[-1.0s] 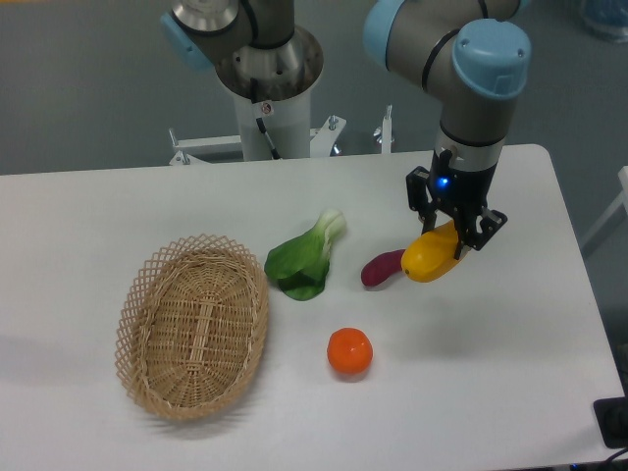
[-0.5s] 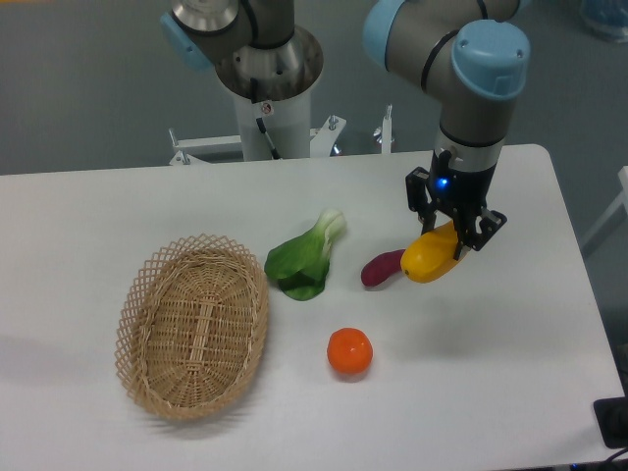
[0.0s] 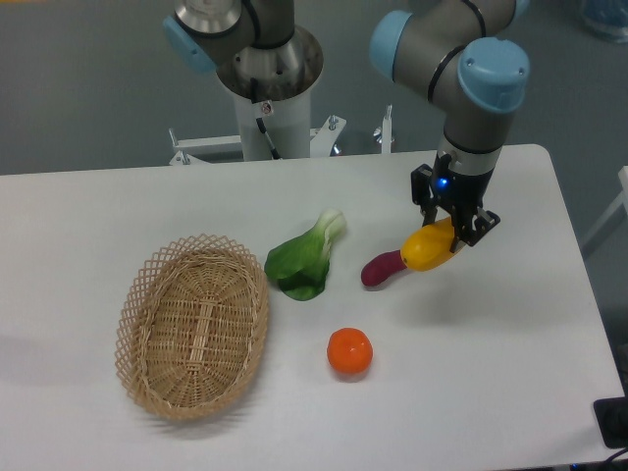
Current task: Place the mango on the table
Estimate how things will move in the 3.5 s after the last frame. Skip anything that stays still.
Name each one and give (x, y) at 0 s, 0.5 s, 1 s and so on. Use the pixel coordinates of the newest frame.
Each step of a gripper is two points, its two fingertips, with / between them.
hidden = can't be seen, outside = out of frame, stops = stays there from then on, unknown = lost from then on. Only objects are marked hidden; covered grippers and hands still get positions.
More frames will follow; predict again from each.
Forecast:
yellow mango: (431, 244) (427, 229) (421, 218) (415, 217) (413, 218) (418, 218) stops
gripper: (454, 246)/(429, 227) (449, 231)/(430, 211) (442, 221)/(426, 200) (436, 220)/(420, 199) (432, 220)/(415, 197) (448, 225)/(420, 190) (469, 225)/(436, 188) (487, 240)/(441, 202)

